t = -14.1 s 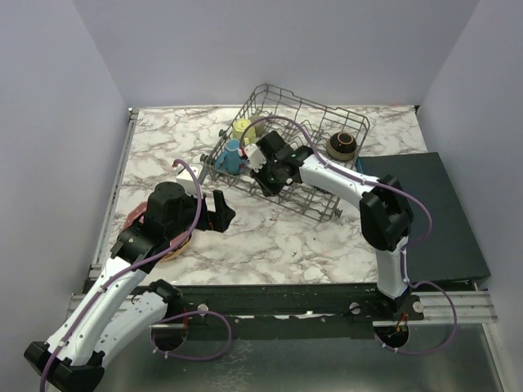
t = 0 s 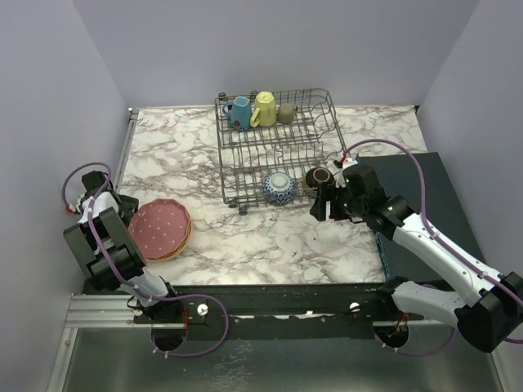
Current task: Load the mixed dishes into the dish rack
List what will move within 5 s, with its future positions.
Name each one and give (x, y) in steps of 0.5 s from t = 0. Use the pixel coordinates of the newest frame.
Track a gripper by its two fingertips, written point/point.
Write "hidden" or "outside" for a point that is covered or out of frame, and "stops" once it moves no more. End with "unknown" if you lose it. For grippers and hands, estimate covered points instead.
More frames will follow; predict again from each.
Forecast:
pink dotted plate: (159, 228) (170, 227) (184, 227) (199, 228) (214, 236) (224, 241) (239, 250) (253, 251) (256, 250) stops
yellow dotted plate: (160, 229) (170, 229) (184, 229) (200, 230) (215, 238) (225, 243) (240, 250) (254, 251) (257, 250) (260, 250) (261, 249)
pale beige plate: (161, 232) (171, 231) (185, 231) (200, 232) (216, 240) (225, 245) (240, 252) (254, 253) (257, 252) (260, 252) (261, 252)
robot's left gripper: (127, 237)/(136, 212) (136, 233)/(147, 209) (150, 231)/(161, 207) (166, 233)/(176, 208) (182, 239)/(192, 214) (191, 246)/(200, 220) (206, 250)/(219, 225) (227, 243)/(244, 221) (227, 242)/(245, 220) (221, 241)/(240, 221) (213, 240)/(236, 223)
robot's right gripper: (312, 211)/(331, 208) (311, 211)/(331, 208) (310, 213)/(329, 211) (310, 217)/(329, 215) (309, 218)/(328, 217) (304, 220)/(322, 219) (302, 220)/(320, 219) (305, 219)/(323, 219) (306, 218)/(325, 218) (307, 218)/(326, 218) (304, 216)/(319, 216)

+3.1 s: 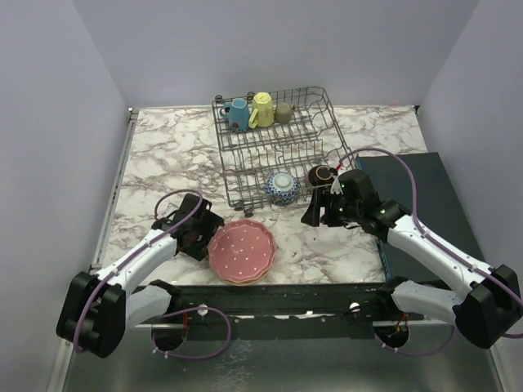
pink dotted plate: (242, 251) (254, 250) (256, 250) (259, 249) (260, 249) (260, 249) (260, 249) (261, 248) stops
yellow dotted plate: (243, 252) (255, 251) (258, 250) stops
pale beige plate: (243, 253) (255, 253) (258, 252) stops
robot's left gripper: (210, 250)/(223, 225) (228, 242)/(245, 221) (226, 241)/(244, 219) (219, 242)/(239, 222) (214, 241)/(237, 224) (223, 248)/(239, 239) (223, 252)/(233, 246) (228, 250)/(231, 249) (230, 251)/(232, 250) stops
robot's right gripper: (302, 219)/(320, 219) (306, 218)/(324, 219) (306, 218)/(325, 218) (306, 217)/(325, 217) (304, 218)/(316, 217) (296, 226)/(305, 226) (291, 228)/(301, 228) (291, 229)/(300, 230) (289, 232)/(299, 232) (286, 234)/(295, 235) (284, 235)/(293, 235)

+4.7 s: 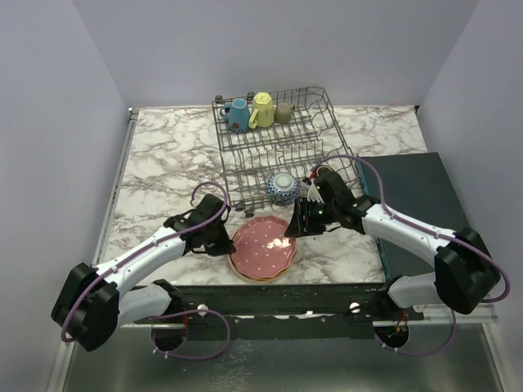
pink dotted plate: (263, 247) (263, 246) (263, 245) (264, 243) (266, 242) (272, 229) (281, 210) (293, 180) (299, 156) (309, 134) (317, 119)
robot's left gripper: (233, 250)/(235, 250) (234, 250)/(235, 250) (235, 249)/(236, 248) (237, 247)/(238, 247) (237, 246)/(241, 243) (233, 230)/(248, 223) (221, 215)/(243, 209) (215, 210)/(241, 208) (212, 217)/(240, 216) stops
robot's right gripper: (285, 235)/(294, 235) (282, 237)/(290, 238) (279, 240)/(286, 241) (279, 242)/(283, 242) (280, 239)/(285, 239) (284, 228)/(289, 228) (292, 210)/(297, 209) (305, 183)/(311, 182) (310, 156)/(316, 154) (320, 134)/(327, 132) (327, 117)/(334, 116)

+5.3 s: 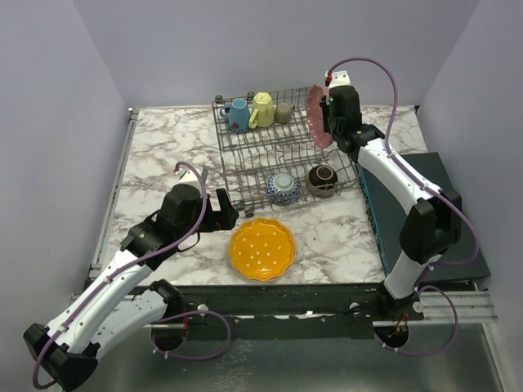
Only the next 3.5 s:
pink dotted plate: (320, 117) (323, 114) (324, 122) (322, 125) (320, 126) (319, 129) stops
robot's right gripper: (330, 117)/(336, 116) (333, 114)/(339, 113) (333, 121)/(339, 120) (330, 125)/(336, 124) (328, 125)/(334, 124) (326, 128)/(332, 127) (326, 128)/(332, 127) (322, 125)/(339, 124)

